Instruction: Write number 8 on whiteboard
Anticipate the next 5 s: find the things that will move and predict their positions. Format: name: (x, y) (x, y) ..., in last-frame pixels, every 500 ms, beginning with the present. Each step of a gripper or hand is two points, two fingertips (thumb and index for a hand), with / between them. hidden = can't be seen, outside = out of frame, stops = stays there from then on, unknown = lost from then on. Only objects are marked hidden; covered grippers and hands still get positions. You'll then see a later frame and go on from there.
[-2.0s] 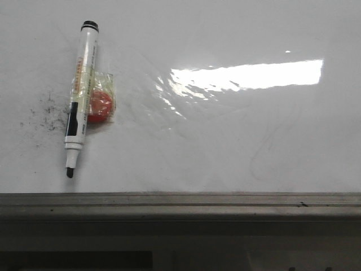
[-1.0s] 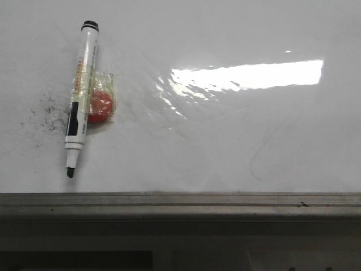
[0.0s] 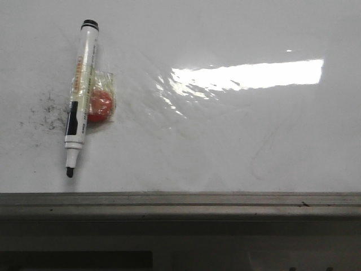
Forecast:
white marker with taped red magnet: (82, 97) (79, 95) (80, 95) (80, 95) (80, 95) (80, 95) (73, 90) (80, 78) (108, 55) (136, 32) (129, 52)
left gripper: outside outside outside (23, 121)/(0, 135) (35, 119)/(3, 137) (73, 121)/(39, 137) (78, 130)/(52, 142) (86, 133)/(67, 137) (102, 126)/(85, 120) (117, 120)/(103, 102) (98, 146)/(89, 116)

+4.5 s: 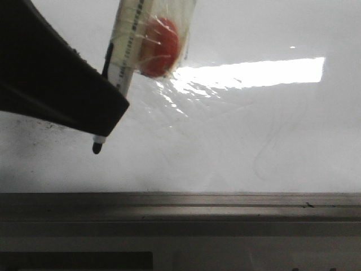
white marker with taped red magnet: (136, 32) (129, 52) (123, 70) (122, 71) (120, 73) (115, 85) (108, 82) (134, 0) hidden hidden hidden
left gripper: (117, 120)/(103, 102) (98, 146)/(89, 116) (81, 167)/(77, 128) (80, 168)/(76, 129) (79, 170)/(75, 129) (70, 184)/(68, 139) (61, 167)/(69, 97) outside outside outside outside
right gripper: outside outside (164, 10)/(199, 14) (77, 66)/(133, 63) (67, 81)/(119, 73) (78, 85)/(120, 75) (73, 76)/(116, 71) outside outside outside outside

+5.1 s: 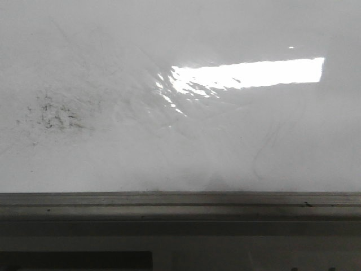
white marker with taped red magnet: hidden hidden (217, 1) hidden (261, 0) (273, 0) (281, 10) (286, 21) (281, 30) (276, 38) (287, 62)
right gripper: outside outside outside outside outside outside outside (286, 12)/(296, 4) (276, 22)/(285, 11) (270, 31)/(279, 15) (281, 56)/(290, 38)

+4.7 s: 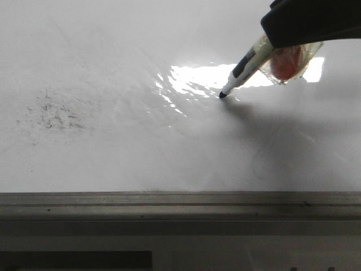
white marker with taped red magnet: (274, 41) (296, 77) (317, 113) (299, 123) (269, 109) (288, 72) (286, 54) (280, 17) (269, 19) (259, 30) (256, 33)
right gripper: (268, 34)/(278, 16) (290, 70)/(298, 52) (311, 107)/(318, 88) (291, 117)/(300, 102) (258, 101)/(271, 92) (282, 60)/(293, 53) (281, 42)/(293, 37) (277, 8)/(288, 6) (264, 7)/(276, 4) (253, 16)/(266, 10) (258, 26)/(270, 18)

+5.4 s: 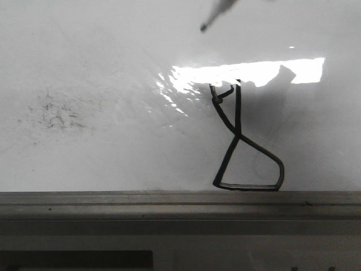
white marker with taped red magnet: (228, 2) hidden hidden (272, 0) (255, 4) (223, 12) (207, 21) (208, 46) (205, 59) (198, 16) (131, 25)
left gripper: outside outside outside (74, 6)/(51, 0) (128, 32)/(106, 11) (171, 71)/(151, 40) (194, 121)/(168, 74) (193, 139)/(167, 92) (197, 151)/(169, 101) (206, 97)/(177, 69) (148, 68)/(124, 72)
right gripper: outside outside outside outside outside (213, 6)/(234, 0) (210, 6)/(231, 2) (200, 26)/(230, 16) (184, 51)/(226, 37) outside outside

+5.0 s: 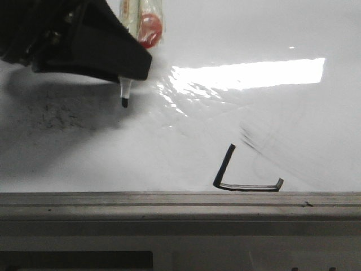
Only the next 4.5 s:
white marker with taped red magnet: (131, 25) (130, 31) (128, 37) (142, 37) (146, 36) (149, 37) (151, 37) (152, 37) (153, 37) (157, 36)
black whiteboard eraser: hidden hidden (290, 142) (336, 155) (289, 161) (340, 158) (330, 133) (306, 104) (281, 75) hidden
left gripper: (148, 68)/(124, 72) (147, 72)/(123, 77) (146, 77)/(122, 83) (161, 75)/(116, 84) (166, 71)/(118, 84) outside outside outside outside outside
human hand: outside outside (273, 160)/(250, 116) (313, 140)/(336, 104) (264, 162)/(224, 134) (298, 124)/(290, 101) (293, 102)/(279, 77) (279, 85)/(249, 56) (264, 68)/(218, 34) outside

